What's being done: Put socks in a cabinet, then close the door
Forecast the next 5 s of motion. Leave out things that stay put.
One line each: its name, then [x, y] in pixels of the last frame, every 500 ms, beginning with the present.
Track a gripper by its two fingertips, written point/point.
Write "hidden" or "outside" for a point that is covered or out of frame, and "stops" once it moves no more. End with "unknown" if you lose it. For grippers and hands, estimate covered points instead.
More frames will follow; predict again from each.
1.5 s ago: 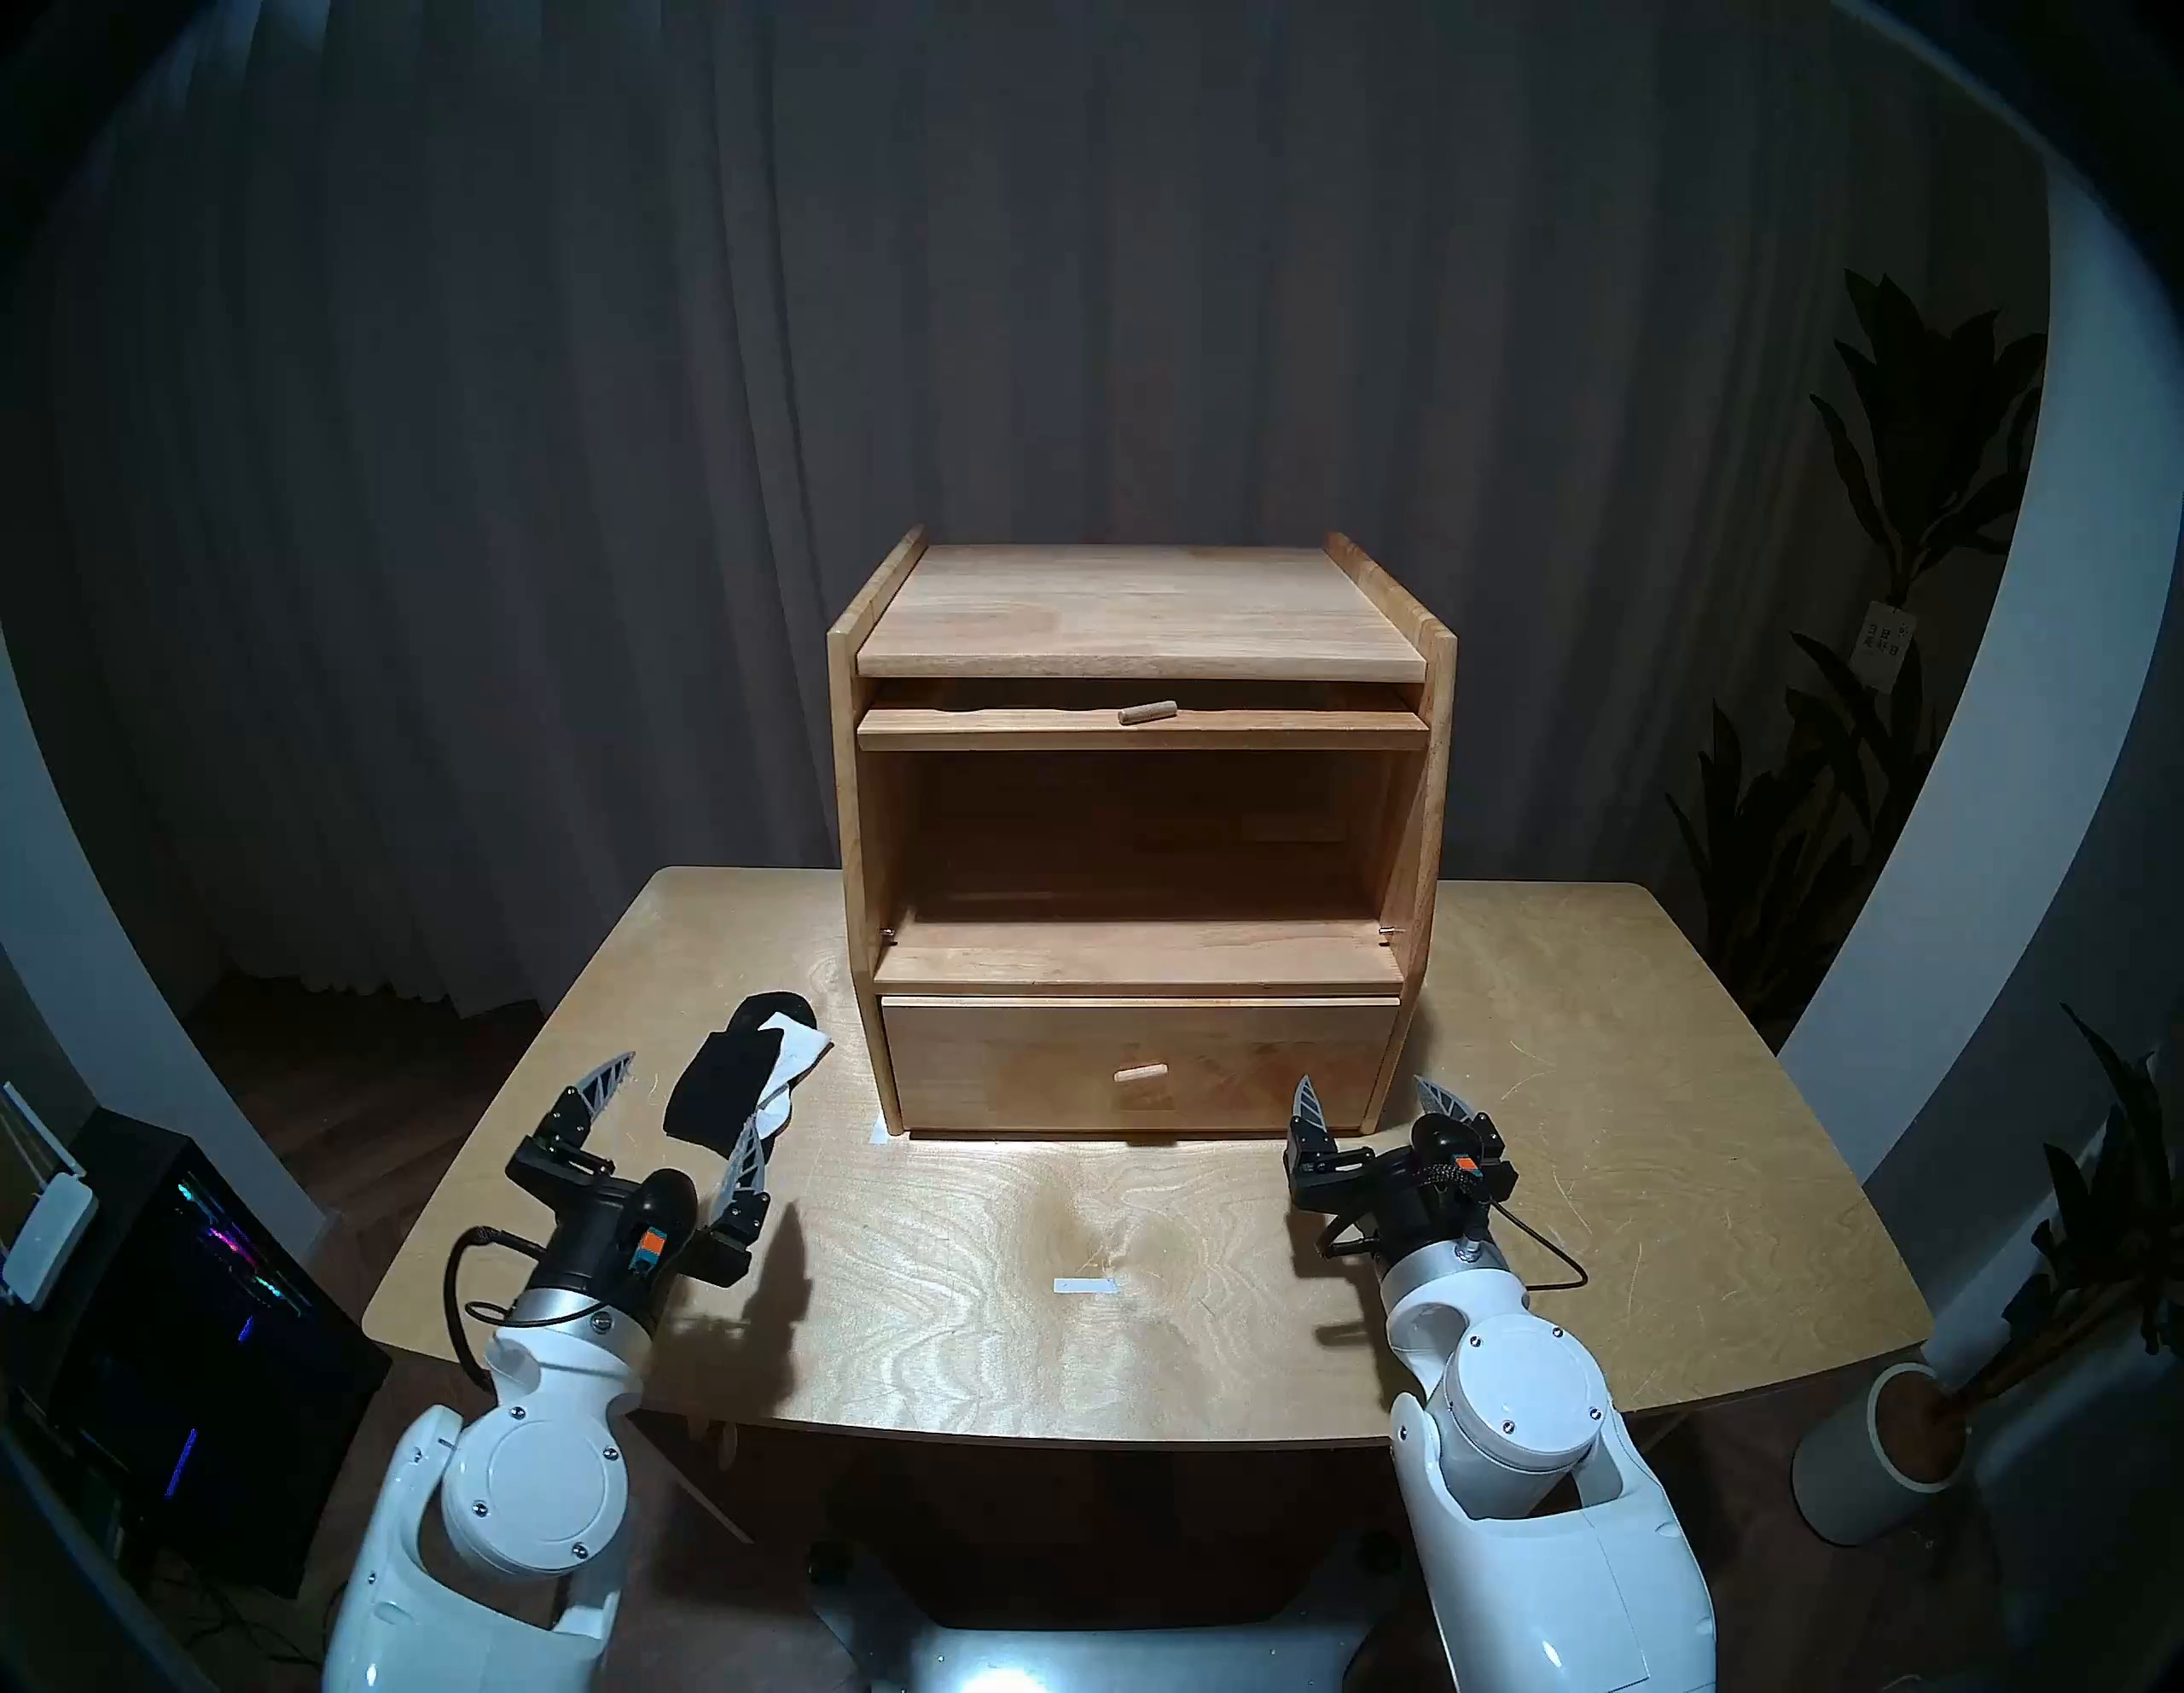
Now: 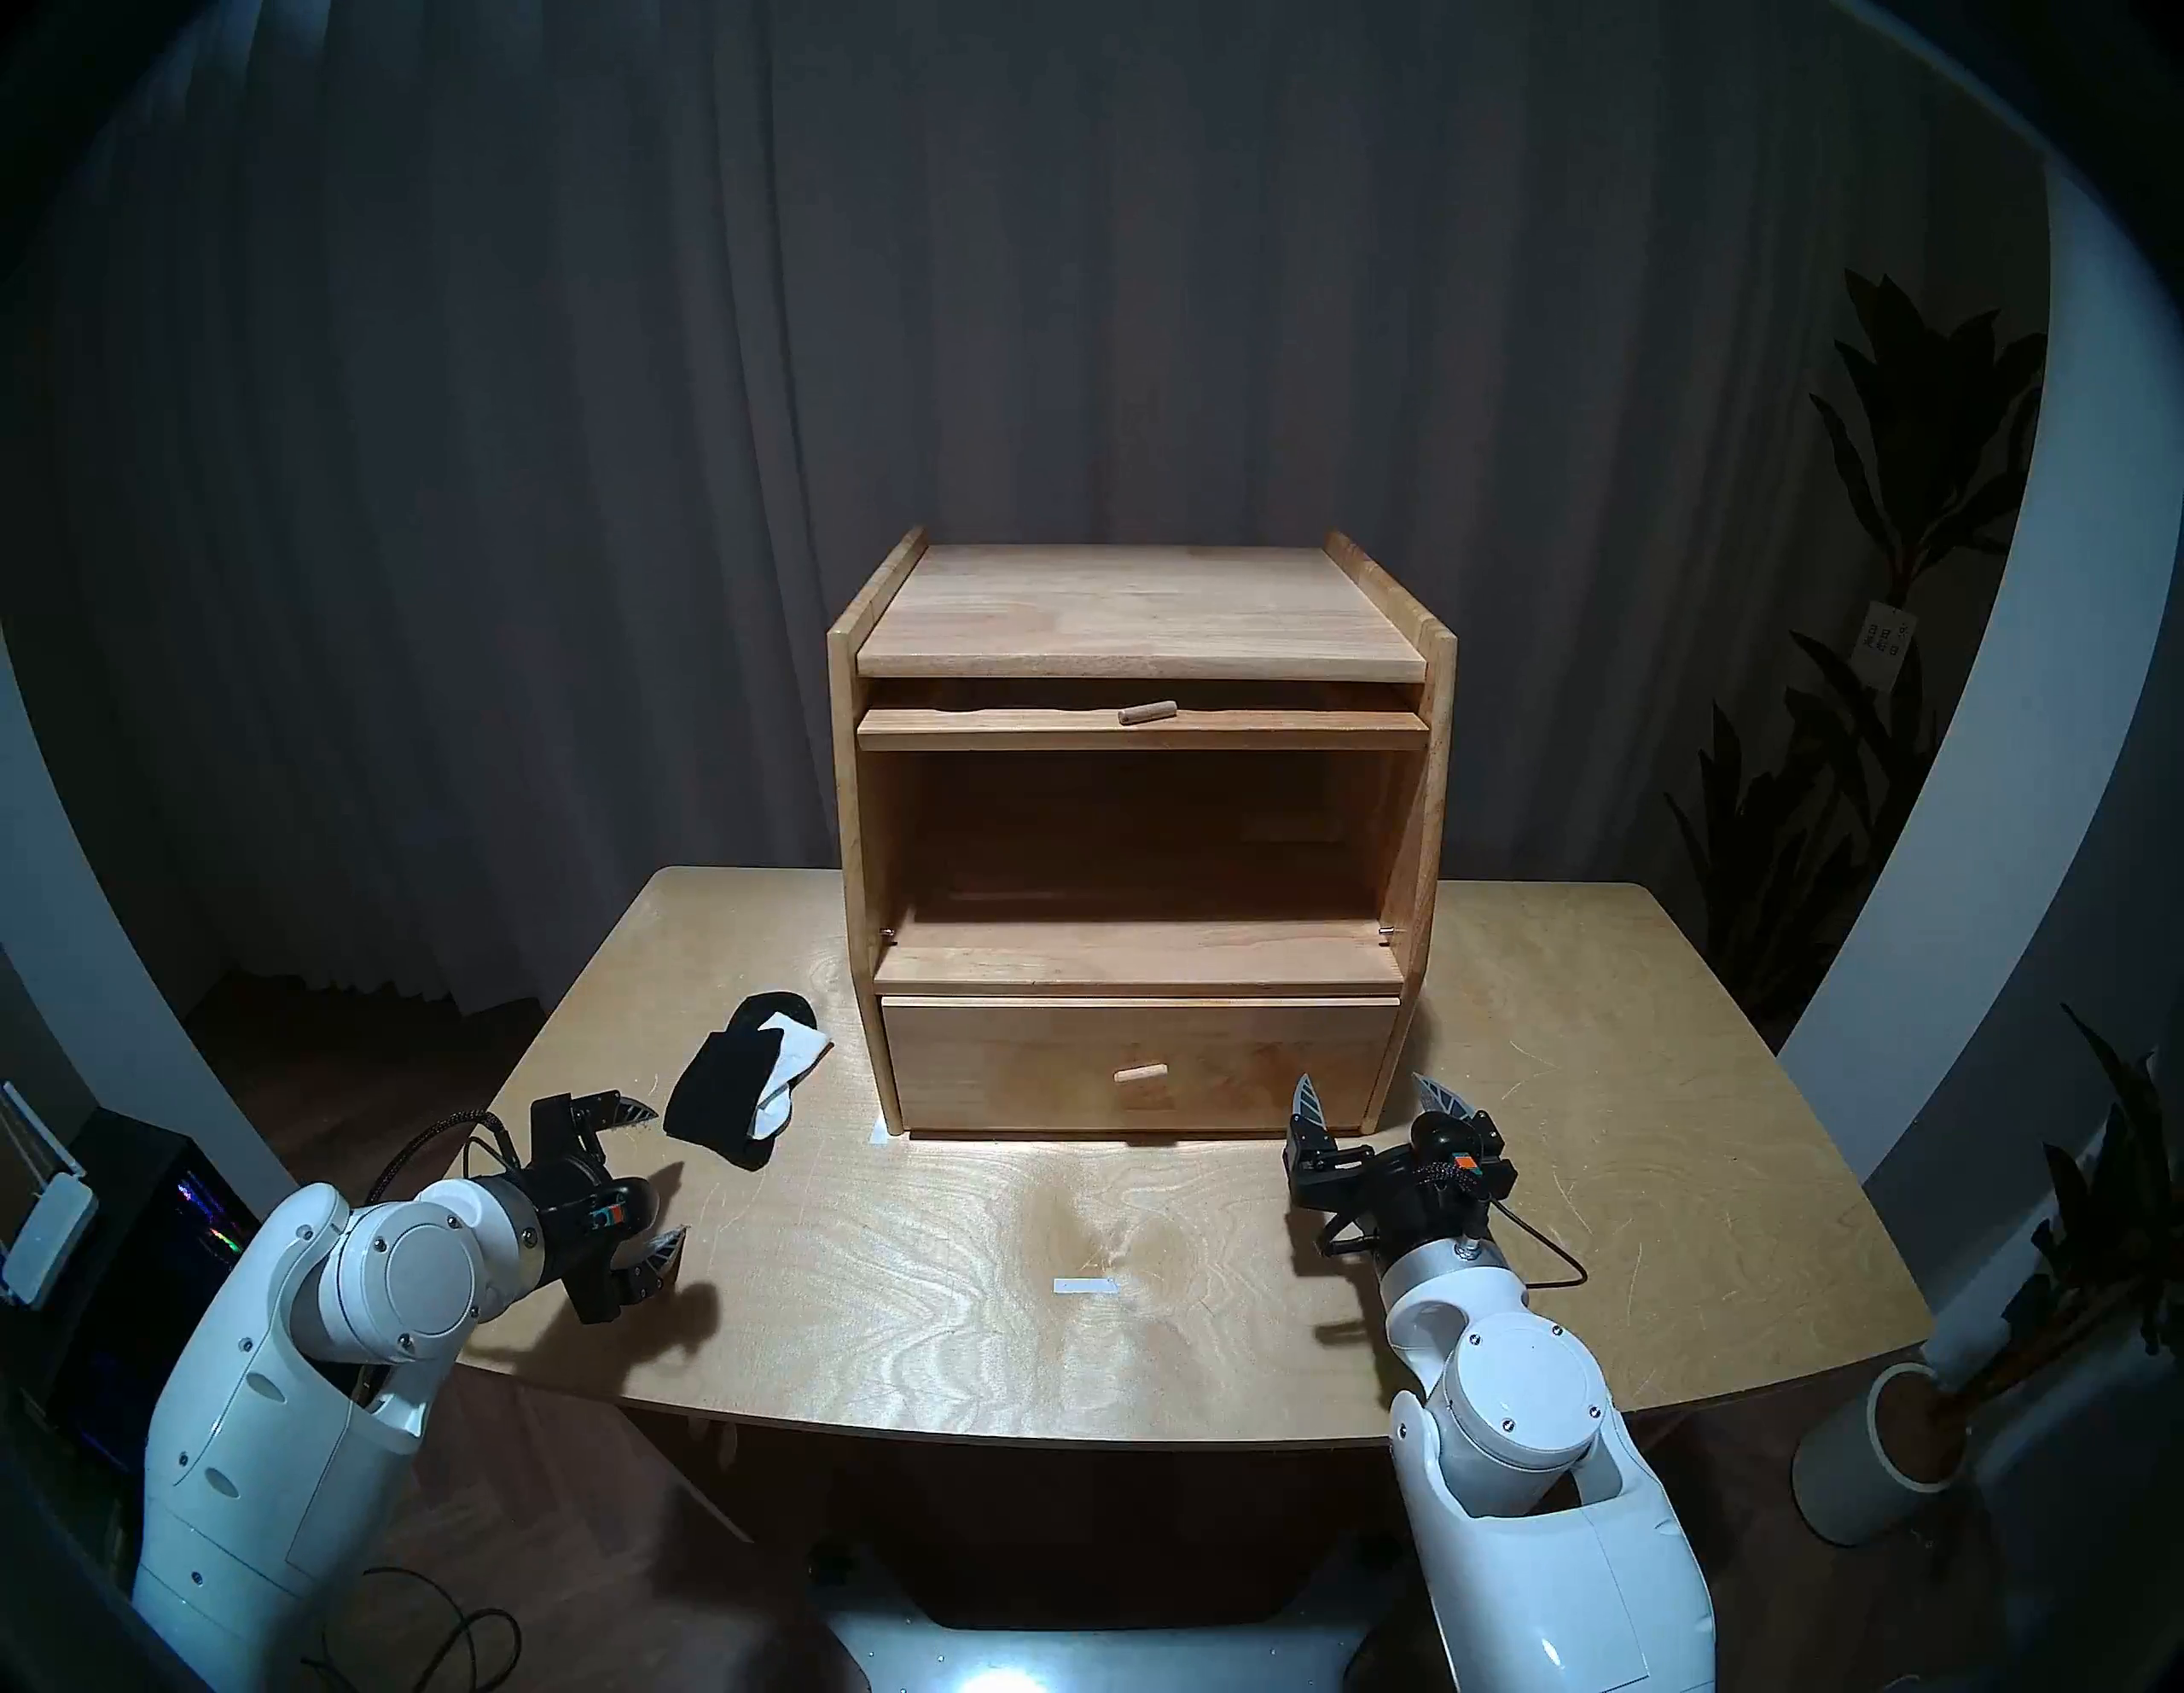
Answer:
black socks with white label: [747, 1075] [747, 1075] [751, 1060] [759, 1048] [785, 1051] [788, 1024] [777, 954] [838, 919] [915, 909] [991, 900] [1007, 881]
robot's left gripper: [652, 1117]/[673, 1220] [679, 1075]/[699, 1170] [695, 1048]/[716, 1139] [731, 1087]/[731, 1090] [736, 1078]/[737, 1080] [734, 1022]/[736, 1023] [716, 935]/[720, 936] [811, 883]/[815, 883] [877, 852]/[881, 852] [964, 849]/[967, 849] [985, 831]/[988, 832]

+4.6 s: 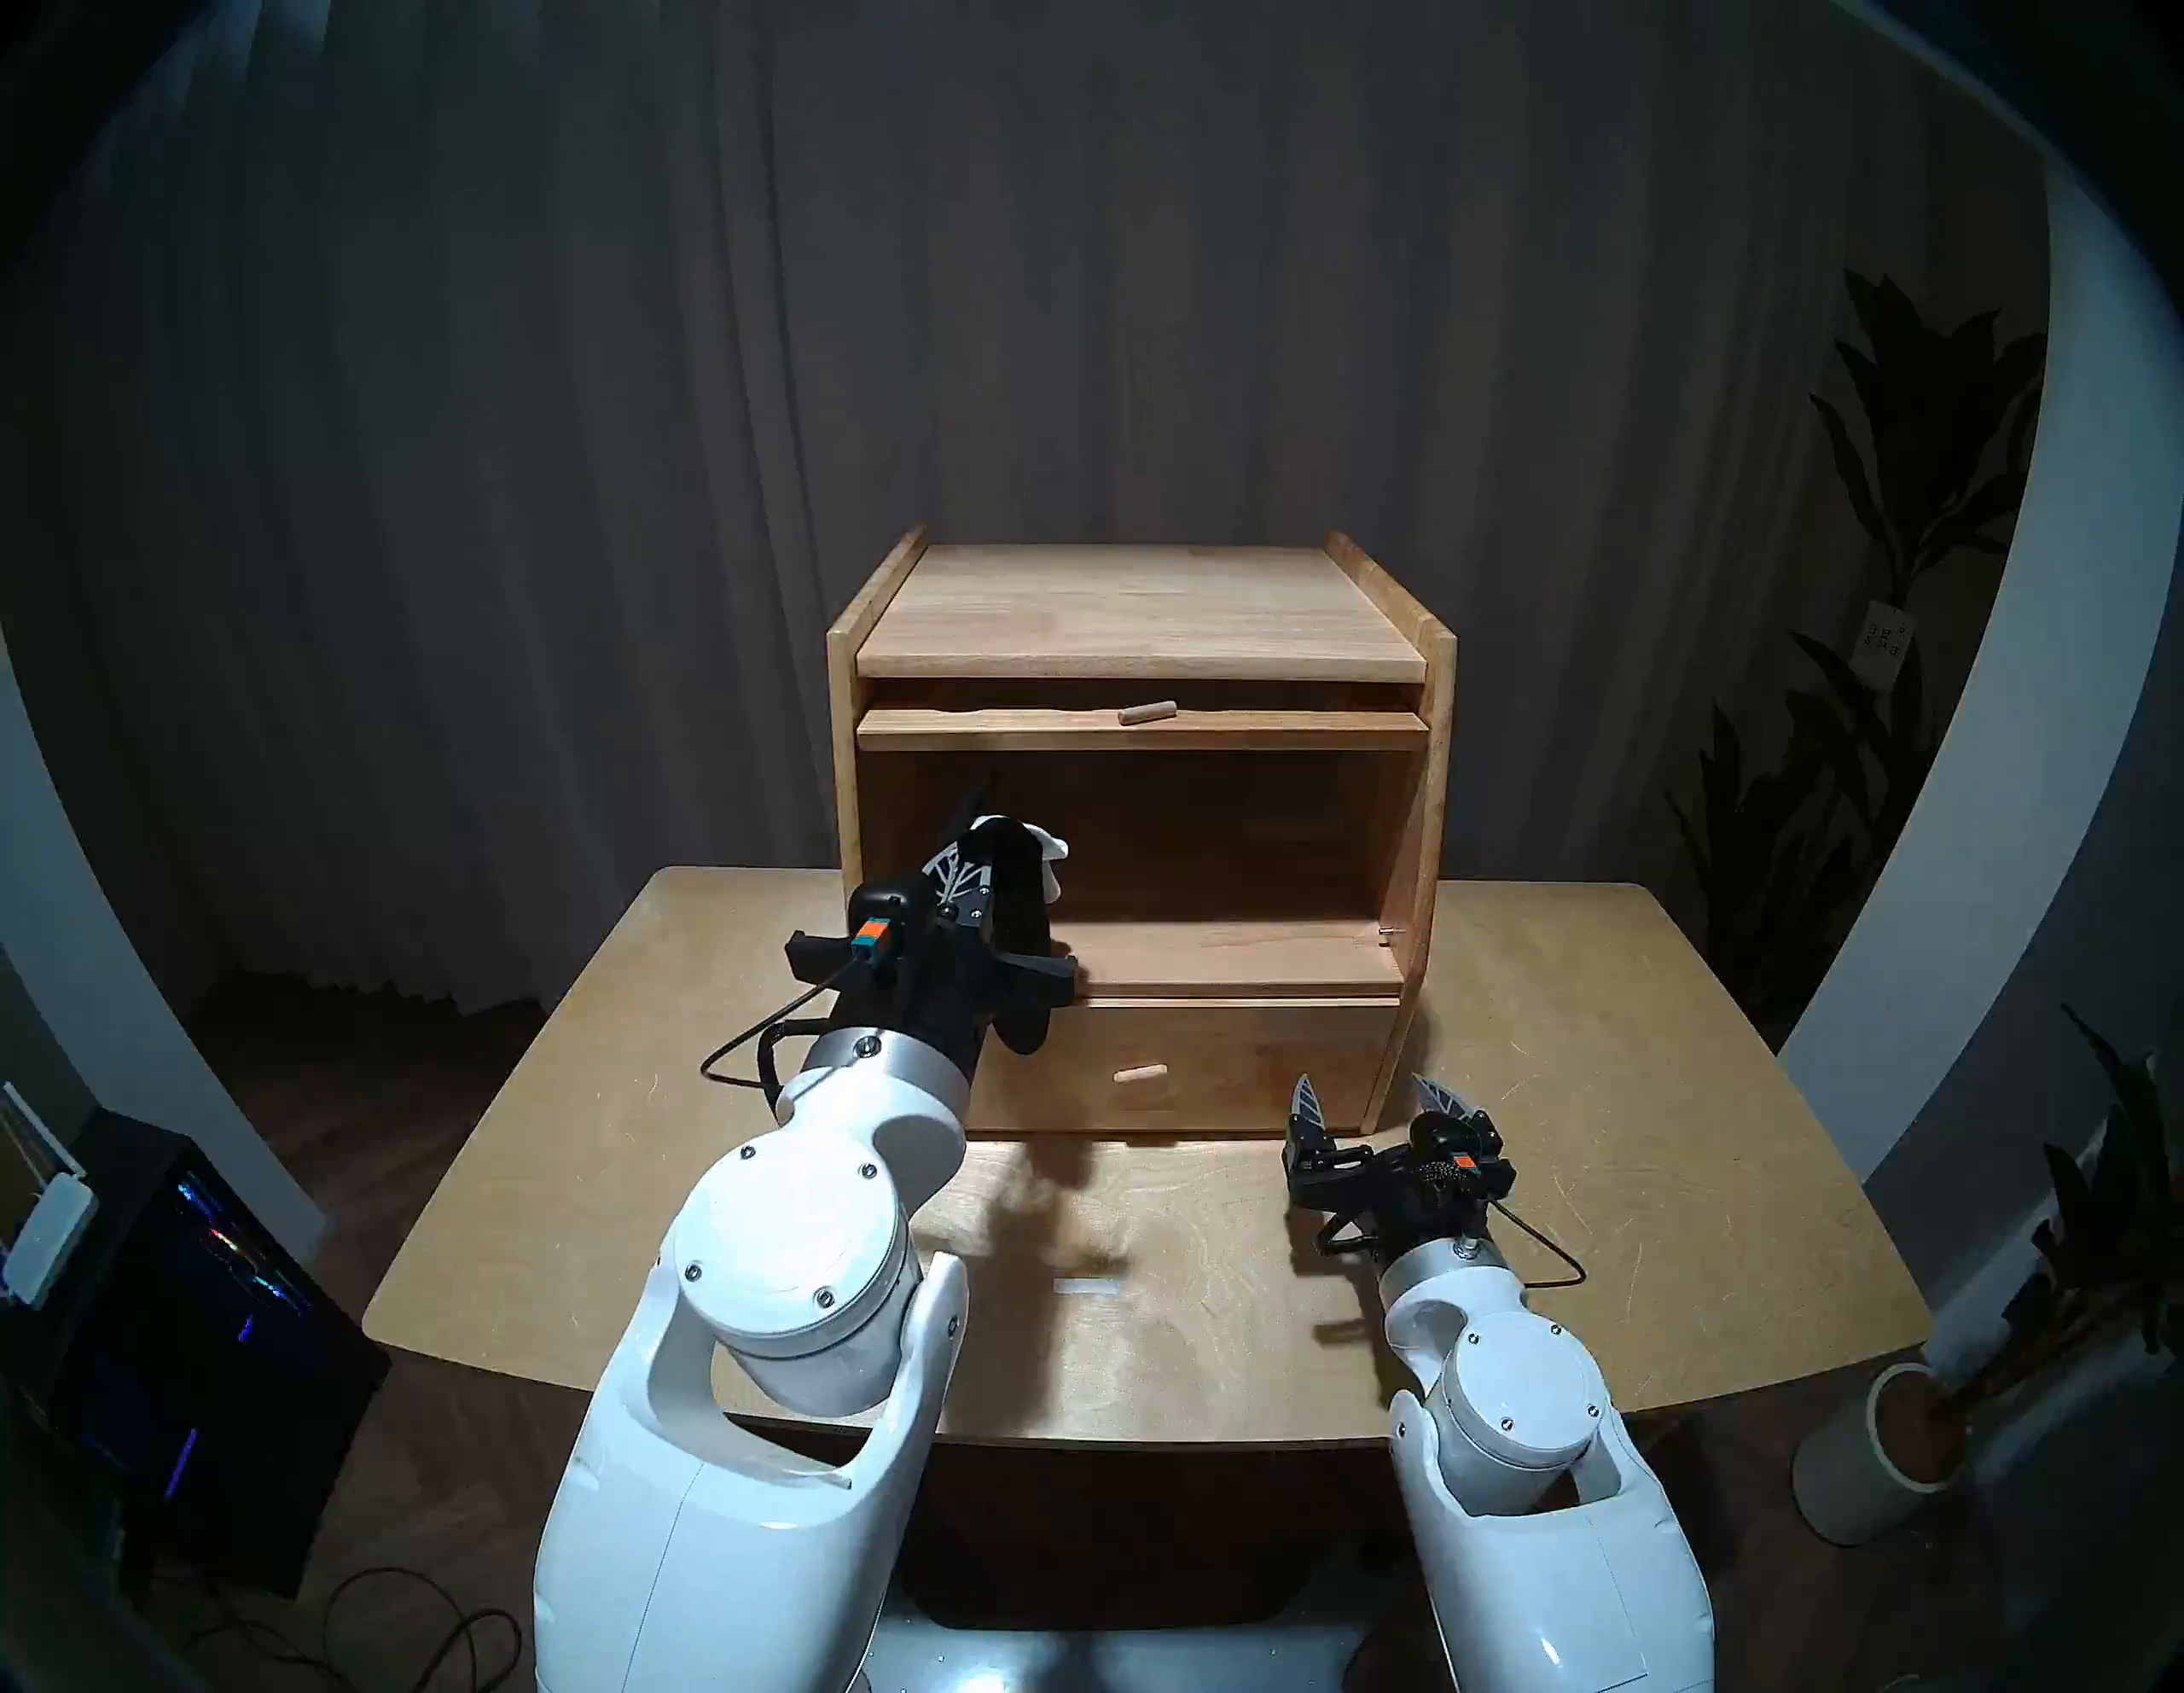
black socks with white label: [1007, 898] [1007, 877] [1007, 857] [1007, 836] [1001, 828] [1013, 823] stops
robot's left gripper: [973, 845]/[977, 845] [980, 832]/[983, 832] [986, 842]/[989, 842] [1013, 834]/[1016, 835] [1010, 818]/[1014, 818] [1037, 805]/[1040, 805] [992, 792]/[1082, 805] [1075, 829]/[1170, 850] [1016, 858]/[1117, 886] [953, 871]/[1060, 904] [778, 799]/[906, 825]

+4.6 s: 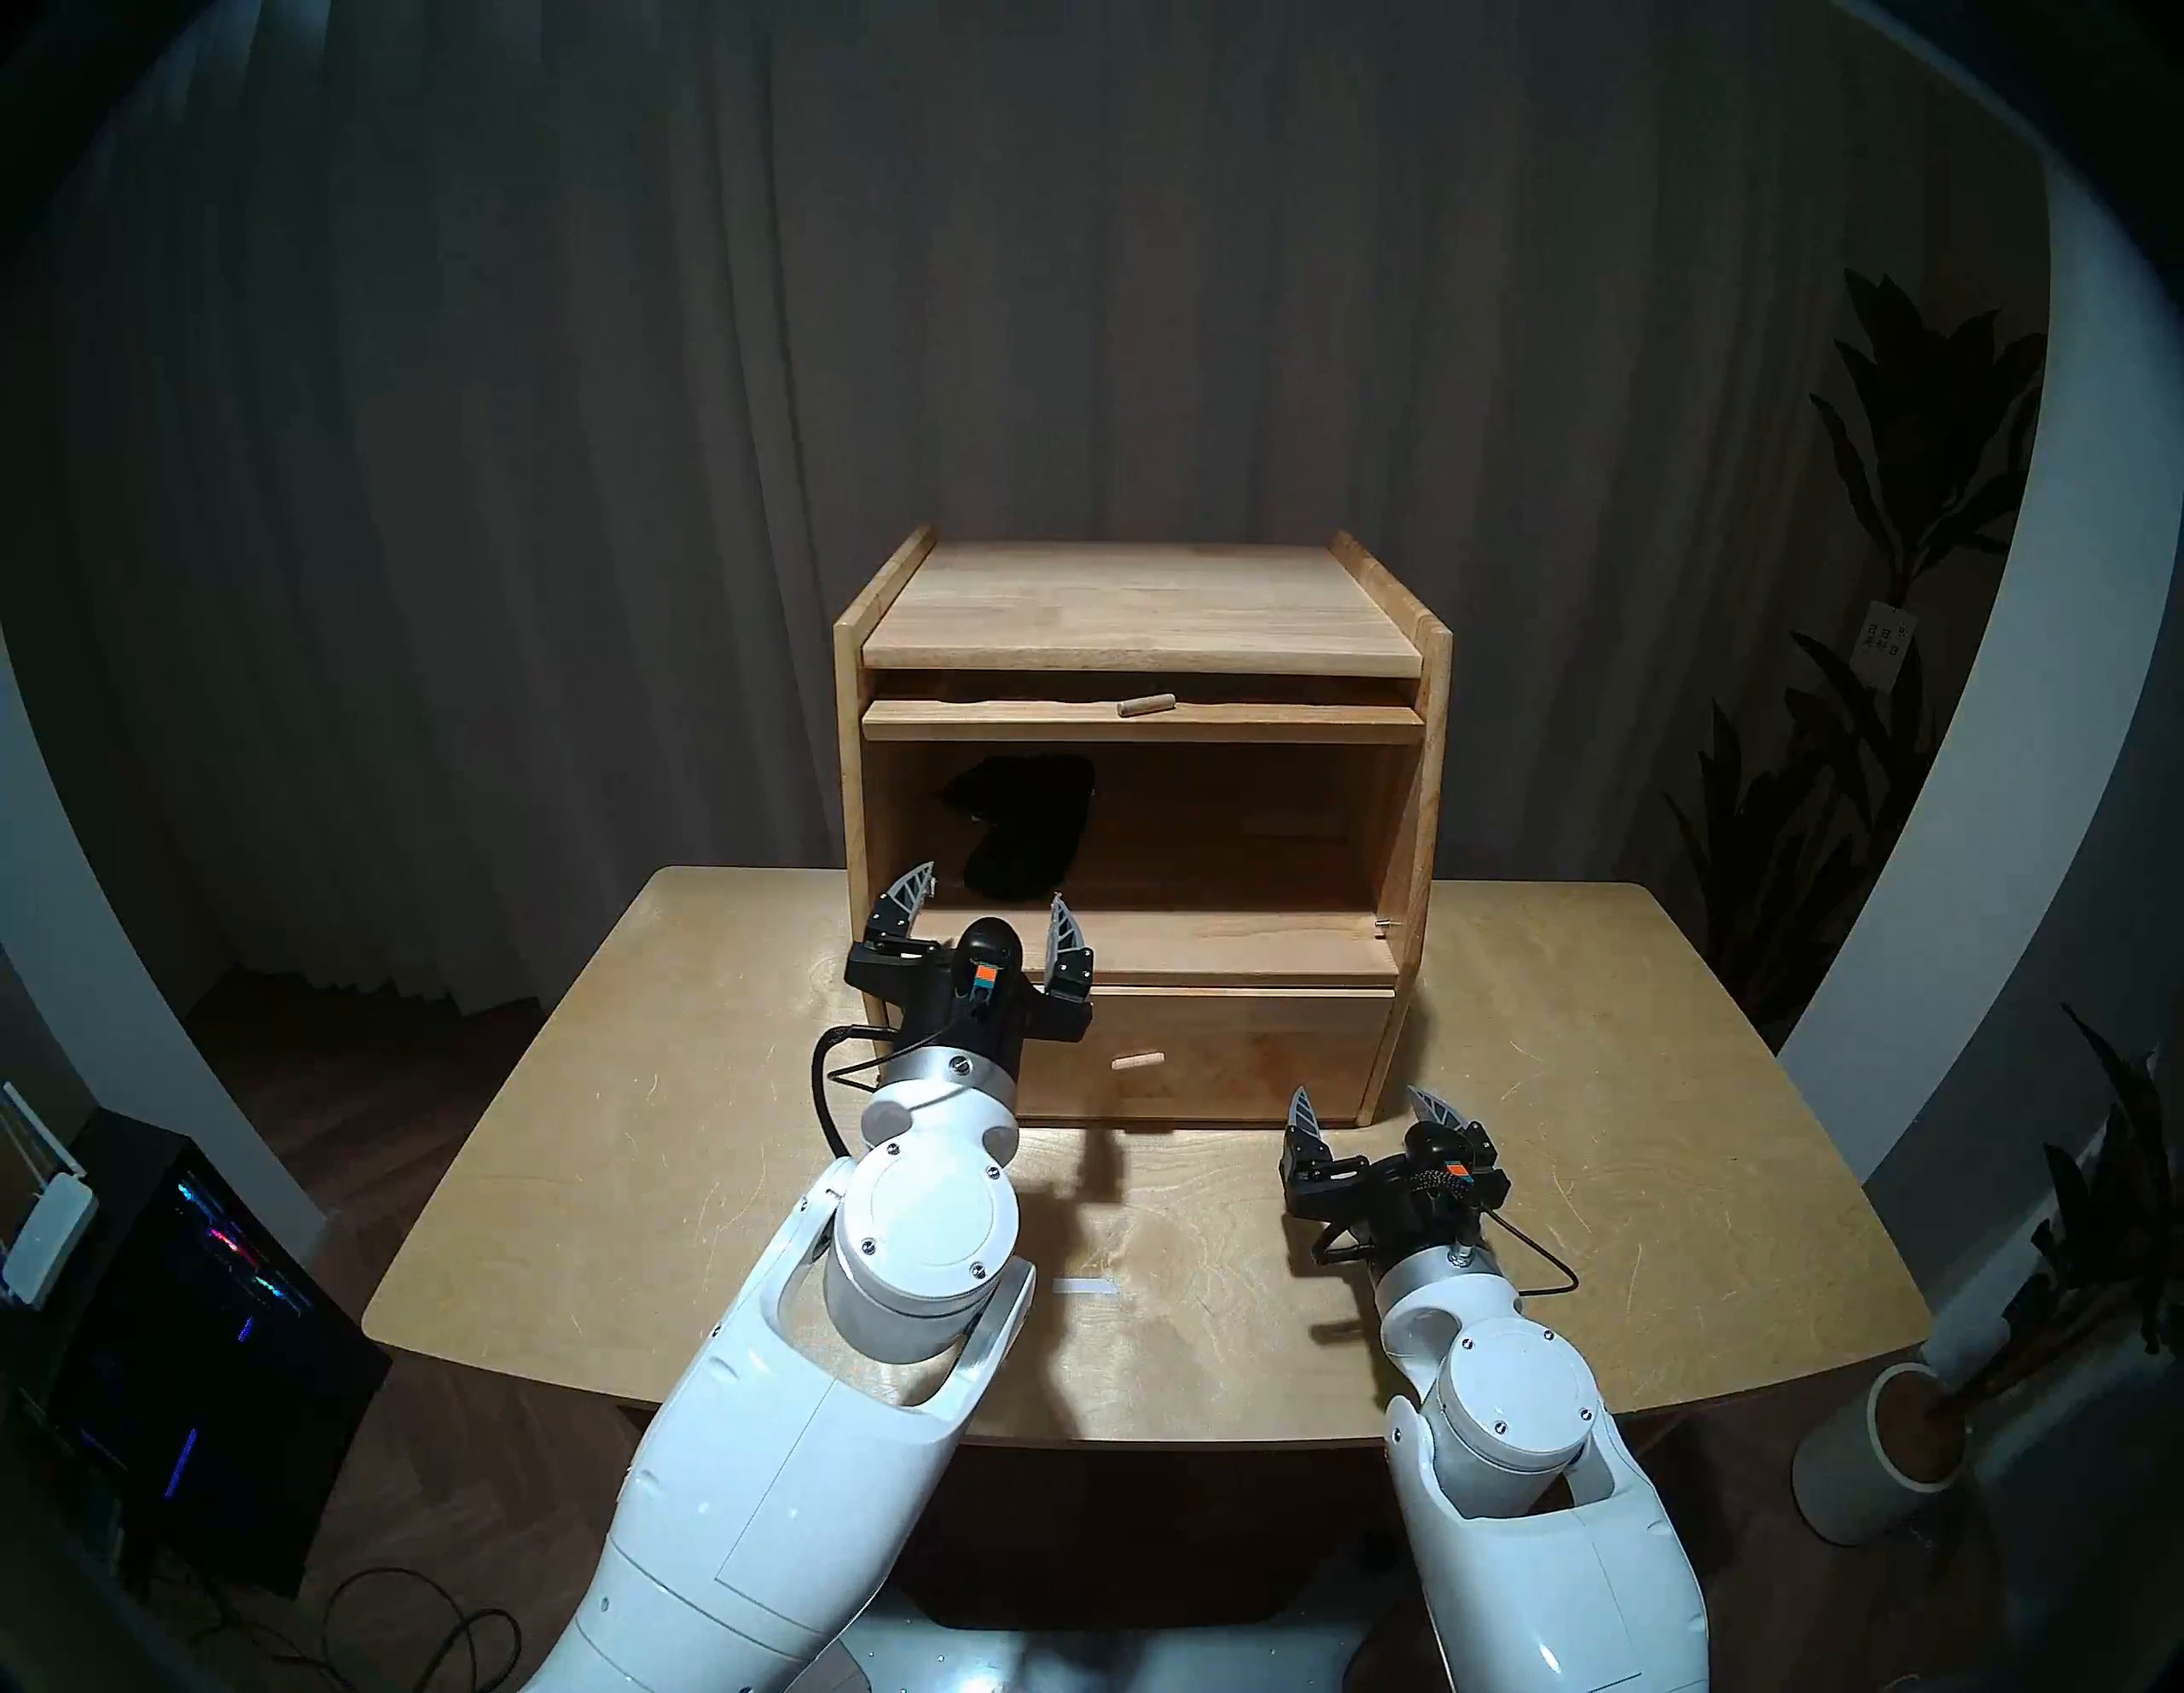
robot's left gripper: [933, 863]/[1043, 896] [717, 782]/[850, 804] [390, 791]/[549, 781] [281, 903]/[422, 879] [281, 955]/[410, 933] [320, 928]/[443, 914] [362, 920]/[472, 913] [411, 938]/[503, 939] [481, 934]/[572, 965] [499, 916]/[596, 942] [483, 892]/[584, 916]
robot's right gripper: [1395, 1096]/[1296, 1095] [1394, 1095]/[1296, 1094] [1404, 1025]/[1300, 1029] [1430, 845]/[1304, 872] [1471, 720]/[1339, 786] [1356, 690]/[1264, 796] [1292, 690]/[1231, 803] [1298, 705]/[1232, 812] [1306, 725]/[1234, 831] [1302, 694]/[1237, 805] [1265, 708]/[1221, 812]

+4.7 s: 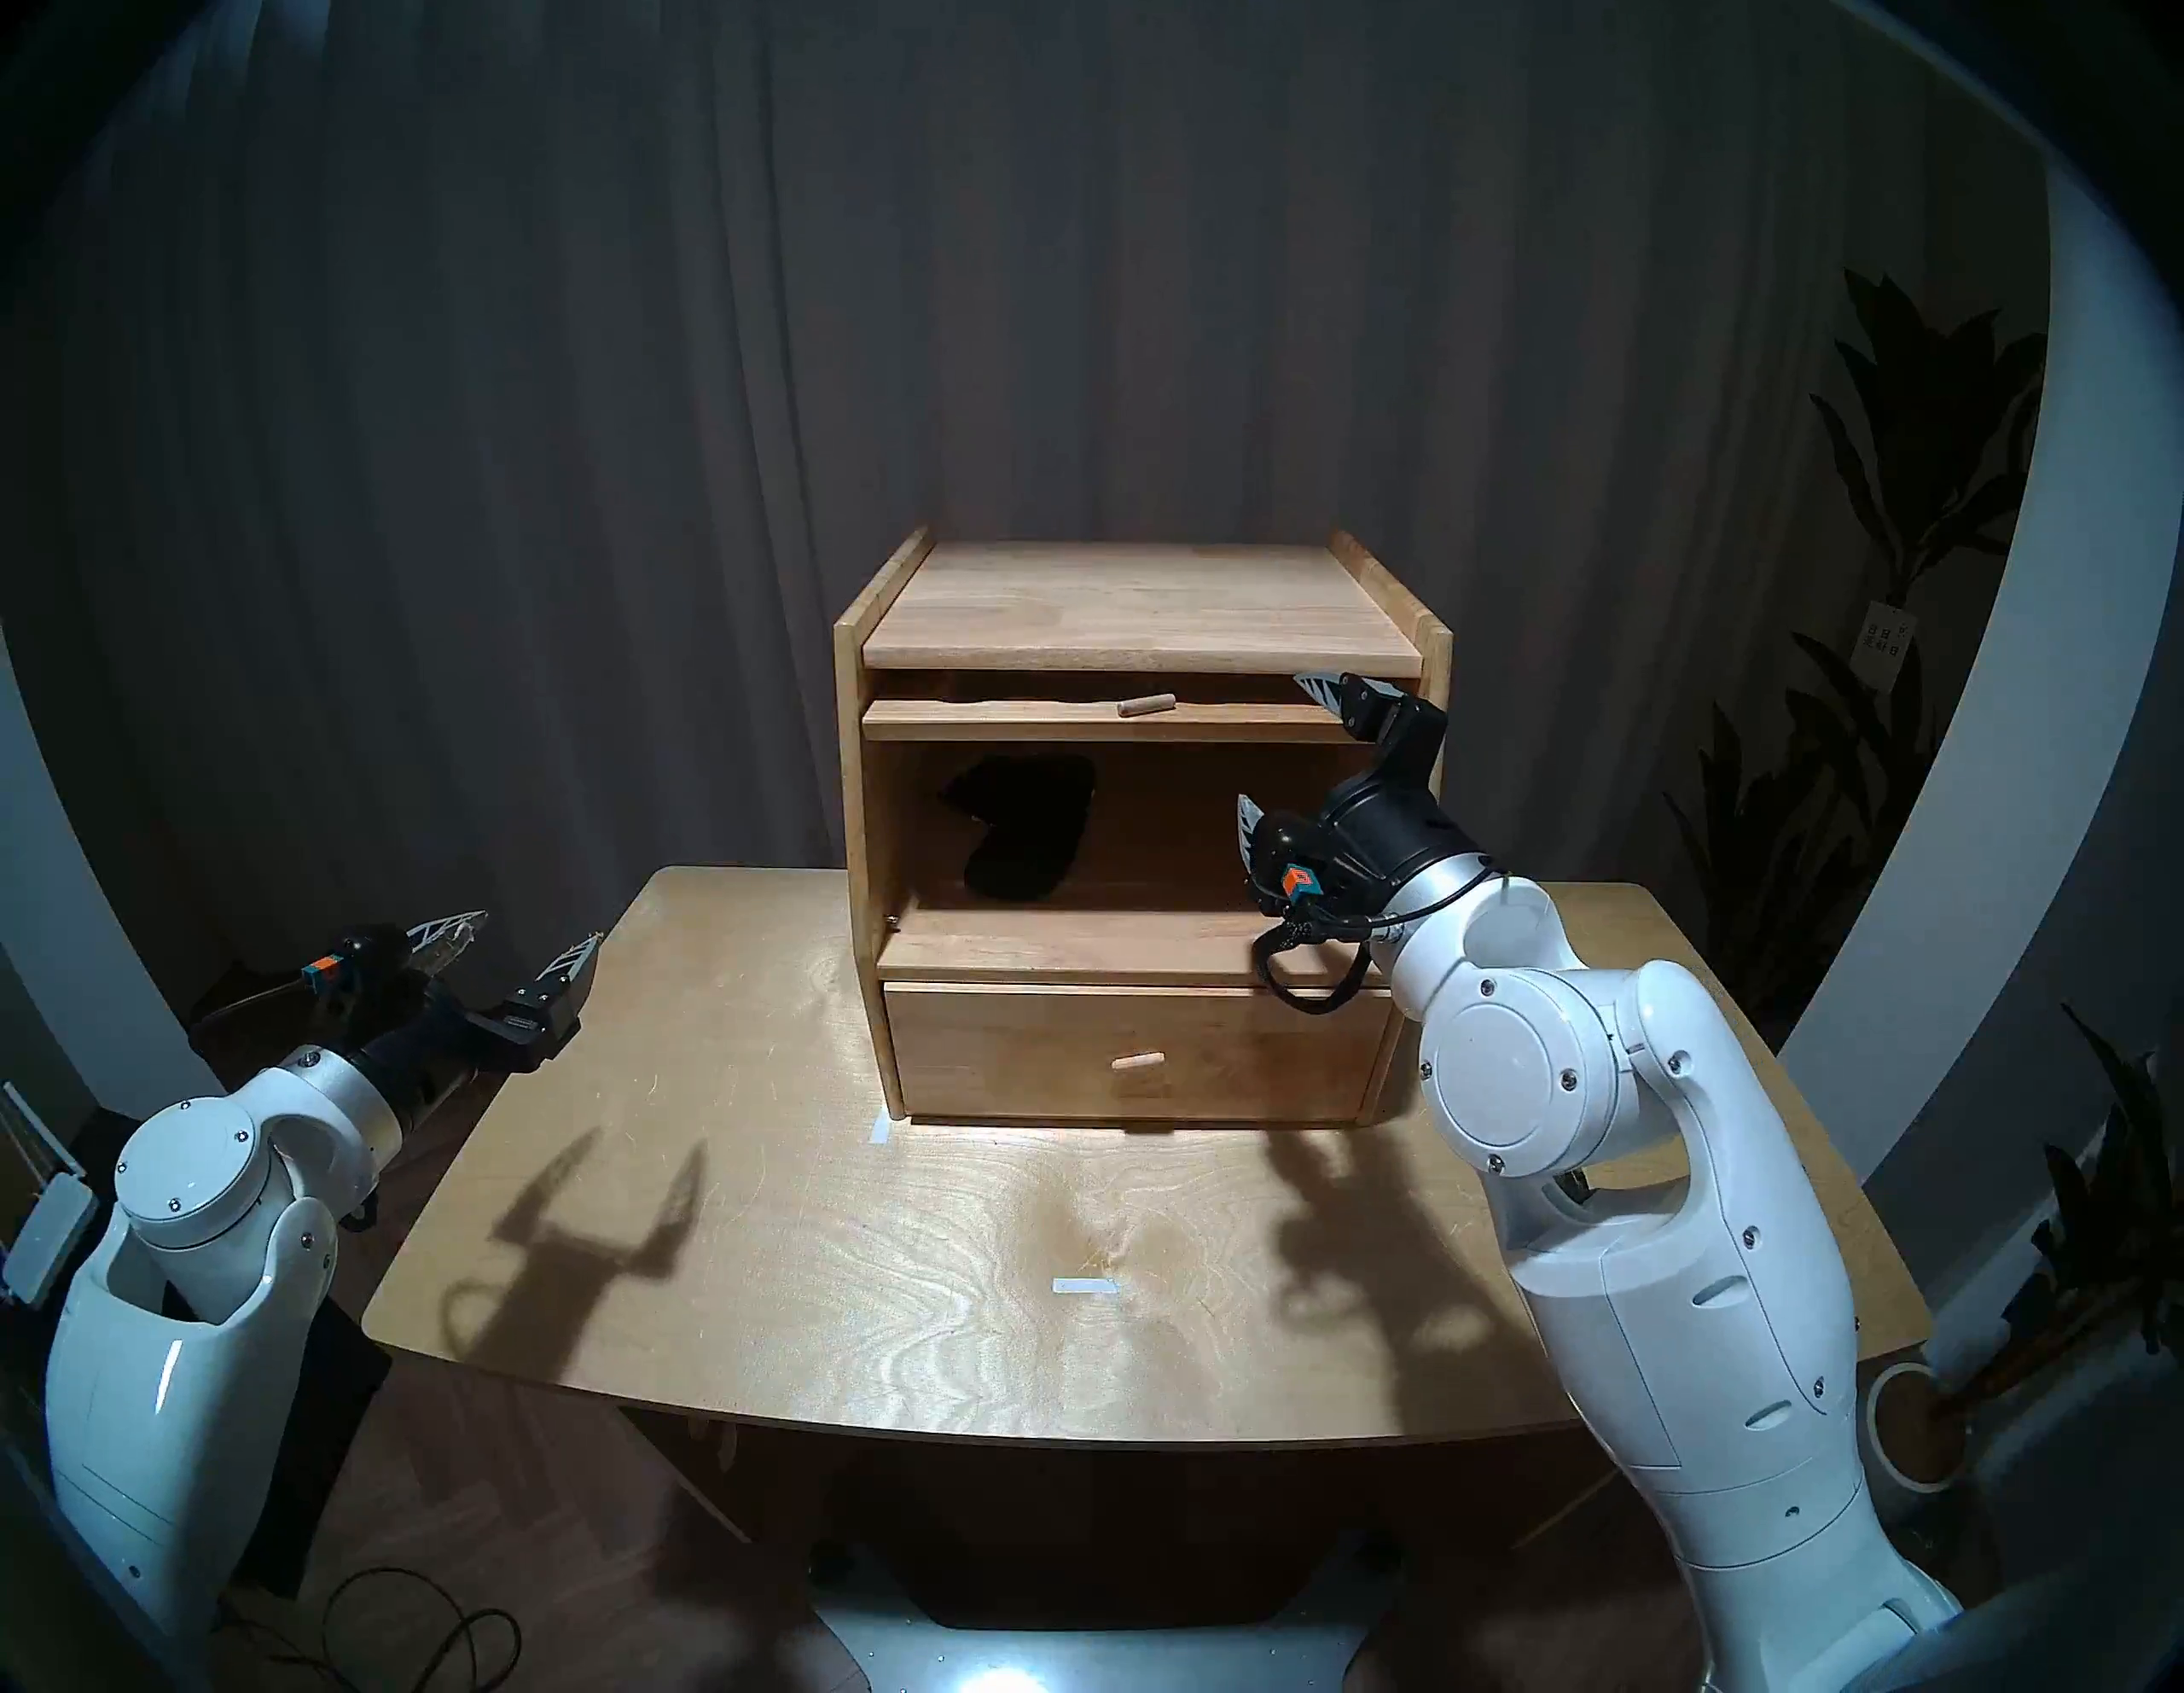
robot's right gripper: [1297, 691]/[1244, 800] [1256, 712]/[1215, 812] [1312, 668]/[1263, 767] [1322, 701]/[1276, 797] [1318, 700]/[1278, 792] [1287, 680]/[1264, 735] [1290, 696]/[1282, 712] [1270, 706]/[1263, 722] [1235, 720]/[1230, 733] [1244, 728]/[1238, 742] [1246, 748]/[1239, 761]

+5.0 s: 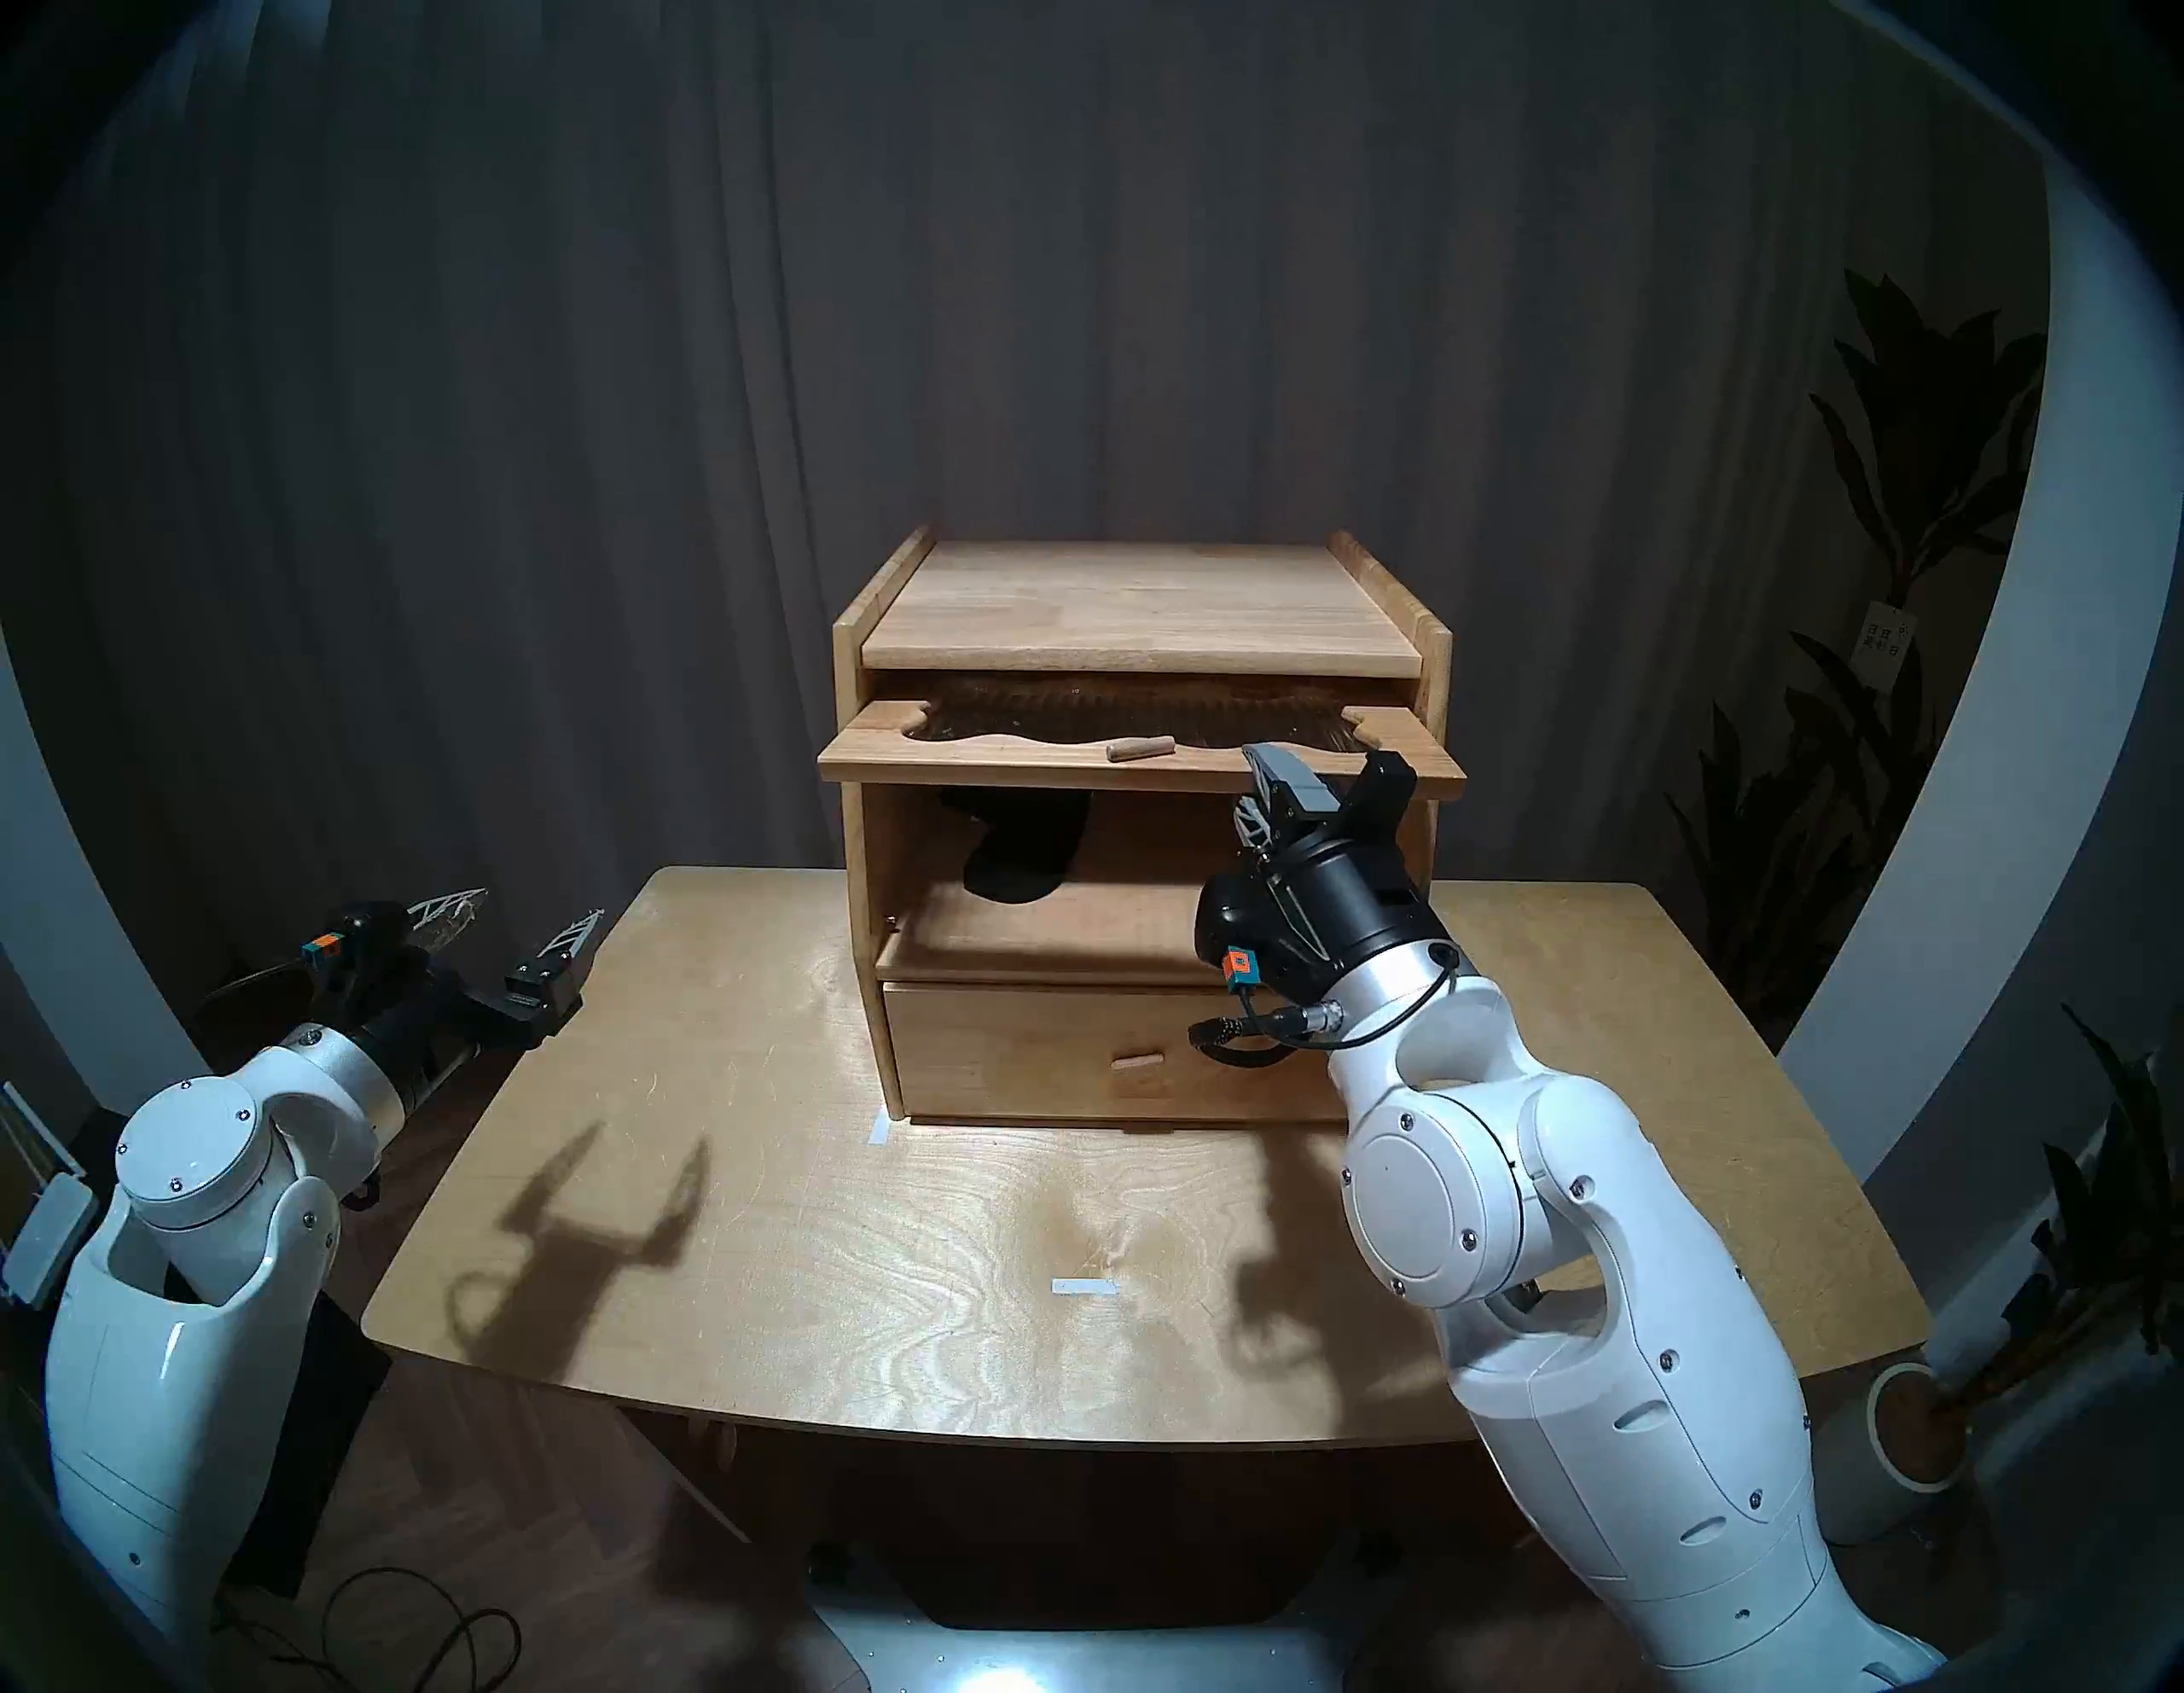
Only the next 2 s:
wooden door with wavy window: [1140, 713] [1140, 748] [1140, 782] [1140, 816] [1140, 816]
robot's right gripper: [1246, 748]/[1239, 761] [1251, 793]/[1242, 807] [1265, 835]/[1260, 842] [1251, 940]/[1173, 1040] [1477, 792]/[1346, 865]

